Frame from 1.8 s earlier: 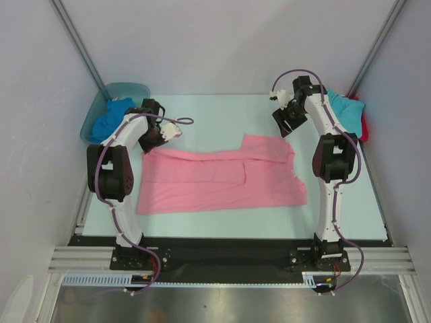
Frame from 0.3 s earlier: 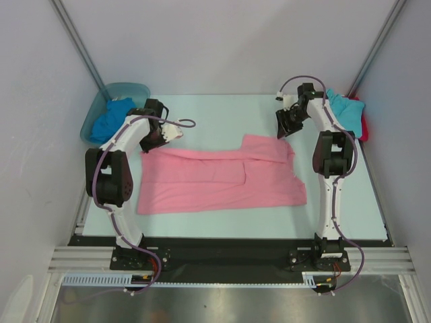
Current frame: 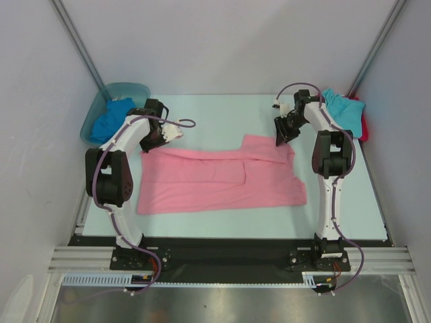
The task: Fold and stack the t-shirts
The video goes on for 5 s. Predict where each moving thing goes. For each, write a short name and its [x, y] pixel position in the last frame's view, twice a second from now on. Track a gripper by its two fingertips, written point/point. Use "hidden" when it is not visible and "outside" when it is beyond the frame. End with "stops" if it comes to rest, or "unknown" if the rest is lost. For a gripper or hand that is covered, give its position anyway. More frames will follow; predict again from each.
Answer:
robot's right gripper: [277, 145]/[281, 144] [279, 141]/[282, 140] [280, 141]/[282, 140] [281, 143]/[281, 143] [281, 132]/[281, 132] [296, 123]/[296, 123] [298, 122]/[298, 122] [296, 133]/[296, 133] [304, 137]/[304, 137] [305, 144]/[305, 144] [308, 144]/[308, 144]

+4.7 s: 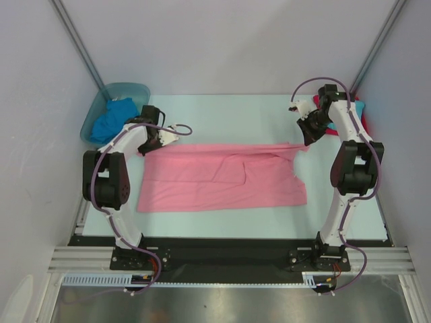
robot's left gripper: [141, 152]/[141, 152] [140, 151]/[140, 151] [139, 156]/[139, 156] [140, 162]/[140, 162] [141, 167]/[141, 167] [141, 170]/[141, 170] [141, 173]/[141, 173] [130, 166]/[136, 180] [138, 161]/[144, 174] [152, 168]/[155, 179] [153, 171]/[156, 180]
robot's right gripper: [306, 145]/[306, 145] [308, 144]/[308, 144] [306, 153]/[306, 153] [308, 154]/[308, 154] [308, 164]/[308, 164] [306, 168]/[306, 168] [308, 169]/[308, 169] [310, 172]/[316, 160] [310, 162]/[317, 150] [300, 160]/[308, 148] [299, 157]/[306, 145]

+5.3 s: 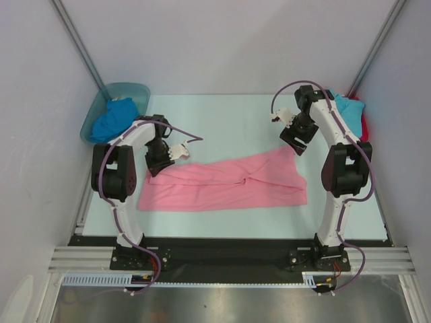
robot's left gripper: [154, 174]/[155, 176] [154, 175]/[154, 175] [150, 170]/[150, 170] [146, 162]/[146, 162] [143, 171]/[143, 171] [144, 178]/[144, 178] [146, 180]/[146, 180] [146, 181]/[146, 181] [143, 186]/[143, 187] [142, 167]/[144, 180] [147, 179]/[148, 190]
robot's right gripper: [298, 155]/[306, 143] [298, 154]/[305, 143] [298, 154]/[305, 142] [298, 153]/[305, 141] [299, 152]/[306, 141] [299, 151]/[306, 139] [300, 149]/[306, 137] [295, 167]/[302, 156] [293, 169]/[300, 158] [295, 165]/[302, 154] [292, 160]/[299, 150]

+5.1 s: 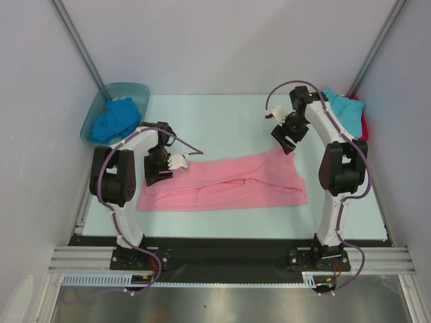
robot's left gripper: [149, 174]/[149, 186] [148, 159]/[151, 172] [148, 157]/[151, 170] [148, 157]/[152, 169] [149, 156]/[152, 169] [150, 156]/[153, 168] [150, 154]/[153, 166] [152, 150]/[155, 162] [149, 175]/[148, 187] [150, 178]/[149, 189] [150, 188]/[148, 198]
robot's right gripper: [285, 154]/[293, 143] [266, 161]/[272, 151] [267, 163]/[271, 156] [267, 162]/[270, 157] [266, 163]/[267, 162] [266, 163]/[266, 163] [265, 159]/[265, 159] [263, 167]/[263, 167] [259, 165]/[259, 165] [258, 160]/[258, 160] [257, 156]/[257, 156]

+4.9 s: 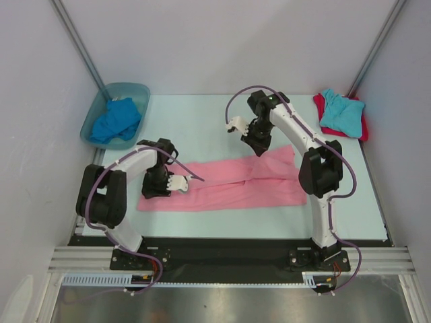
robot's left gripper: [150, 188]/[148, 198] [153, 191]/[151, 199] [152, 194]/[152, 194] [149, 188]/[149, 188] [146, 187]/[146, 187] [144, 193]/[144, 193] [145, 193]/[145, 193] [146, 192]/[146, 192] [146, 191]/[146, 191] [148, 189]/[144, 201] [147, 151]/[149, 171]
robot's right gripper: [257, 156]/[257, 156] [256, 152]/[256, 152] [257, 151]/[257, 151] [259, 151]/[259, 151] [259, 150]/[259, 150] [260, 150]/[260, 150] [258, 163]/[258, 163] [254, 179]/[254, 179] [260, 194]/[260, 194] [259, 204]/[256, 194] [262, 152]/[264, 142]

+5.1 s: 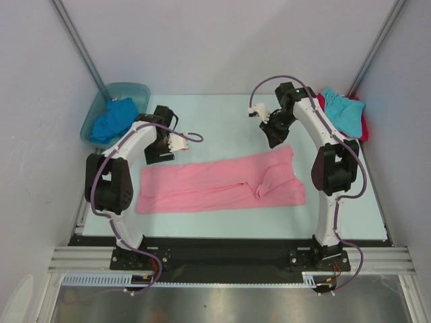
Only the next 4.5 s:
pink t-shirt: [224, 184] [224, 184] [224, 184] [225, 182] [225, 176] [226, 169] [226, 165] [223, 165] stops
robot's left gripper: [146, 149]/[149, 164] [152, 172]/[152, 172] [154, 178]/[154, 178] [153, 177]/[153, 177] [147, 166]/[147, 166] [152, 150]/[152, 150] [156, 145]/[156, 145] [153, 142]/[154, 142] [145, 149]/[145, 150] [149, 151]/[150, 152]
robot's right gripper: [270, 148]/[270, 148] [271, 158]/[271, 158] [281, 156]/[281, 156] [281, 154]/[281, 154] [280, 142]/[280, 142] [281, 134]/[281, 134] [283, 126]/[283, 126] [286, 127]/[289, 125] [288, 130]/[295, 127] [290, 134]/[298, 131]

